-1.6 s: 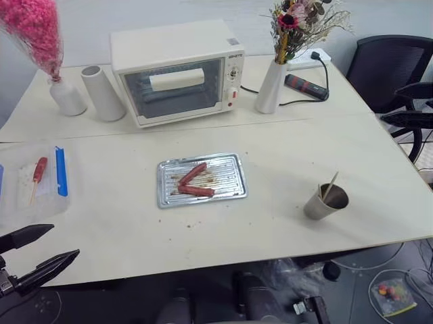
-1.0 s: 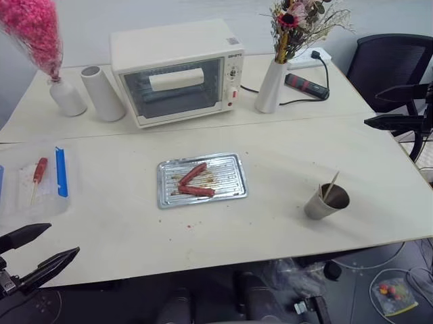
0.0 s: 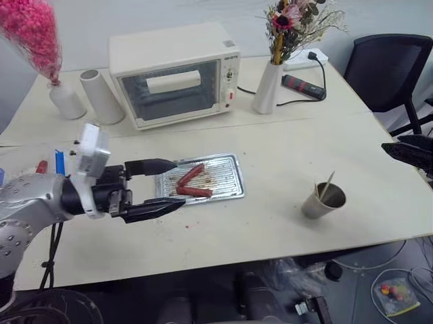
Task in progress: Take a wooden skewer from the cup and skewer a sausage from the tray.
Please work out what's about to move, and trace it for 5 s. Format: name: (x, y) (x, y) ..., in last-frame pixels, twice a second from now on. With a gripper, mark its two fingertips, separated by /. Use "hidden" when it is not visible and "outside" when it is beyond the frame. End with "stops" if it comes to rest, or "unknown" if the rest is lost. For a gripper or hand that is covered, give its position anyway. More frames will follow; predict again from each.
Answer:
wooden skewer: (324, 191) (323, 191) (322, 190) (325, 192) (330, 194) (357, 158) (367, 127) (308, 119) (250, 110) (214, 105) (214, 104)
wooden skewer: (317, 196) (316, 196) (316, 196) (320, 199) (333, 211) (333, 211) (334, 212) hidden hidden hidden hidden
left gripper: (178, 165)/(186, 201) (193, 166)/(200, 203) (205, 167)/(210, 204) (203, 164)/(210, 200) (203, 160)/(210, 197) (209, 160)/(216, 196) (212, 156)/(221, 192) (205, 139)/(222, 170) (199, 122)/(223, 149) (197, 106)/(225, 129) (202, 106)/(222, 121)
right gripper: (396, 138)/(381, 145) (366, 159)/(350, 166) (339, 177)/(324, 182) (326, 175)/(318, 178) (324, 172)/(321, 175) (358, 122)/(356, 126) (373, 81)/(371, 85) (315, 74)/(312, 78) (256, 67)/(253, 71) (219, 63)/(217, 66) (219, 62)/(217, 66)

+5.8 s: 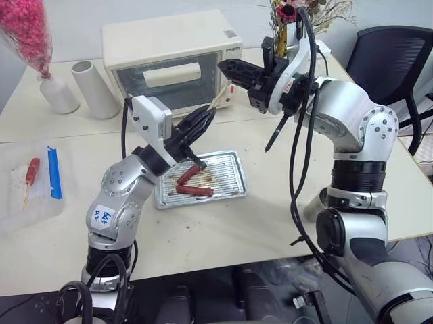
wooden skewer: (215, 101) (205, 93) (157, 116) (121, 141) (112, 143) (111, 142) (110, 141) (107, 142) (106, 141) (107, 137) (131, 152)
wooden skewer: hidden (339, 212) (339, 212) (339, 212) (335, 228) (326, 239) (317, 250) hidden hidden (345, 219) hidden
metal cup: (325, 206) (328, 205) (328, 205) (328, 207) (322, 216) (314, 222) (306, 228) (305, 227) hidden (331, 202) (333, 177)
red sausage: (194, 192) (195, 191) (196, 191) (196, 191) (195, 191) (194, 191) (193, 191) (193, 191) (193, 191) (194, 192) (206, 185)
left gripper: (210, 105)/(216, 109) (195, 107)/(200, 110) (145, 129)/(151, 133) (107, 152)/(113, 156) (97, 155)/(103, 159) (97, 154)/(103, 158) (96, 153)/(102, 157) (93, 154)/(100, 158) (92, 153)/(98, 157) (93, 150)/(99, 153) (115, 162)/(120, 167)
right gripper: (220, 62)/(217, 65) (240, 75)/(236, 79) (258, 84)/(247, 108) (221, 128)/(212, 155) (206, 155)/(199, 177) (204, 164)/(199, 183) (201, 173)/(198, 189) (195, 178)/(193, 194) (194, 183)/(192, 196) (195, 187)/(193, 196) (207, 180)/(208, 190)

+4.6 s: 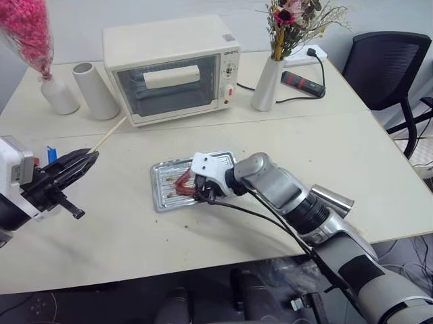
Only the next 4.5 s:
wooden skewer: (107, 136) (139, 158) (174, 186) (176, 182) (179, 181) (175, 179) (179, 178) (192, 175) (159, 161) (60, 140)
metal cup: (331, 202) (332, 171) (329, 138) (316, 116) (301, 102) (298, 100) (298, 100) (298, 100) (298, 100) hidden
red sausage: (194, 192) (209, 183) (227, 172) (226, 172) (225, 170) (224, 171) (226, 171) (229, 170) (187, 151) (73, 122)
left gripper: (93, 149)/(99, 153) (121, 166)/(126, 172) (152, 189)/(155, 196) (153, 185)/(157, 192) (157, 183)/(161, 190) (154, 181)/(157, 188) (158, 179)/(162, 186) (170, 176)/(173, 183) (140, 168)/(144, 174) (46, 162)/(52, 164)
right gripper: (195, 188)/(194, 196) (211, 178)/(212, 188) (230, 167)/(233, 178) (228, 167)/(231, 178) (227, 166)/(230, 176) (227, 166)/(230, 177) (225, 164)/(228, 175) (216, 159)/(220, 170) (219, 135)/(220, 150) (233, 88)/(228, 116)

